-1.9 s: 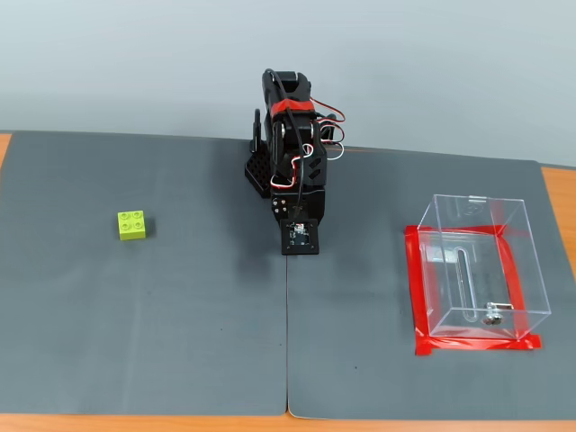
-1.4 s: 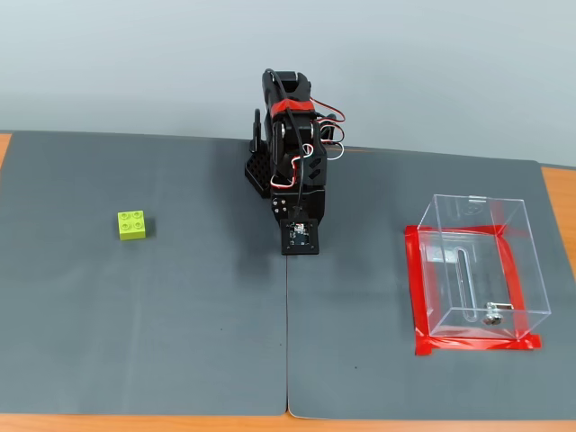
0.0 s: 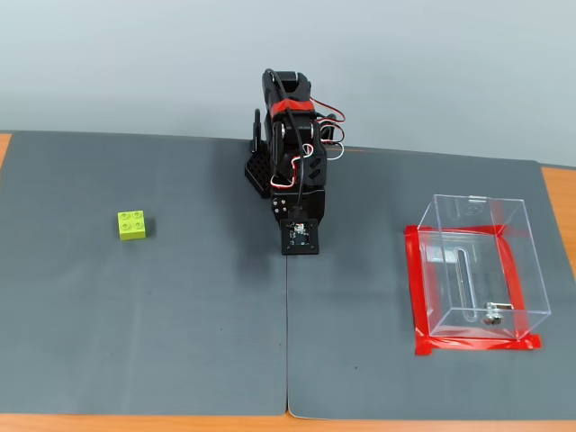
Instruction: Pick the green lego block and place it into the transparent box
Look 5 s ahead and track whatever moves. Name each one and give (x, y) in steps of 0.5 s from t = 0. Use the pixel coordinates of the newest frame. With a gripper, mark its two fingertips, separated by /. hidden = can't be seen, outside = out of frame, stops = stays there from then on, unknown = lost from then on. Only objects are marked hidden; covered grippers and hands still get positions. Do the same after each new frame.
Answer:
gripper: (297, 253)/(297, 253) (297, 253)/(297, 253) (297, 253)/(297, 253) (297, 253)/(297, 253) (297, 252)/(297, 252) (284, 244)/(283, 244) (207, 224)/(207, 224) (153, 187)/(153, 187) (134, 197)/(134, 197) (116, 216)/(107, 191) (112, 228)/(103, 203)

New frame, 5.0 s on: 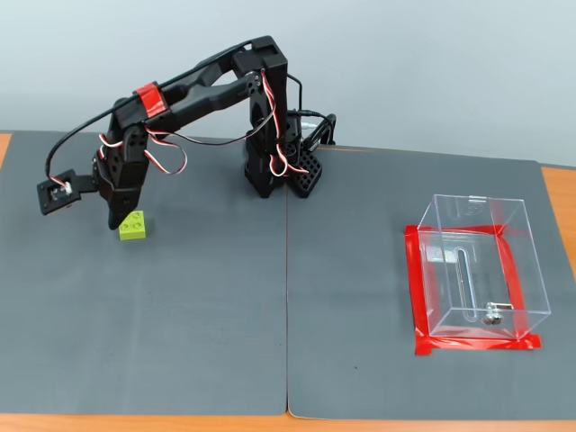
green lego block: (131, 225) (131, 226) (131, 226) (131, 226) (132, 225) (132, 224) (131, 224) (114, 207) (113, 197) (225, 222) (337, 233)
gripper: (112, 228)/(103, 203) (133, 241)/(122, 217) (140, 241)/(128, 217) (141, 242)/(129, 218) (137, 241)/(127, 217) (137, 241)/(129, 223) (136, 241)/(132, 229) (109, 223)/(104, 211) (105, 208)/(97, 195) (233, 241)/(212, 234) (366, 244)/(346, 248)

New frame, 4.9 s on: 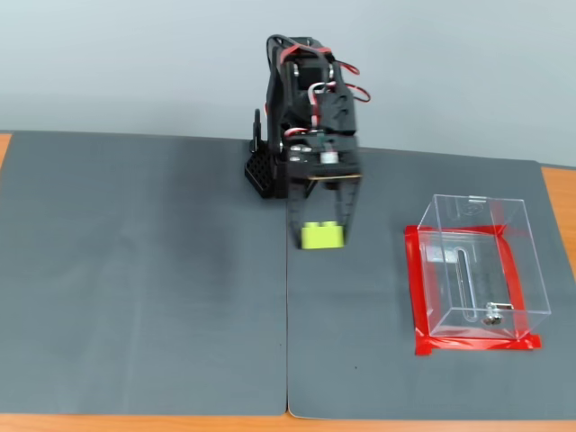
green lego block: (322, 235) (394, 227) (466, 220) (478, 239) (460, 259) (458, 254) stops
gripper: (335, 249)/(313, 250) (462, 214)/(450, 224) (497, 219)/(489, 231) (498, 216)/(493, 228) (498, 218)/(490, 235) (451, 212)/(450, 212) (321, 195)/(321, 195) (294, 217)/(294, 217) (289, 268)/(289, 268) (294, 275)/(294, 275) (297, 262)/(297, 262)

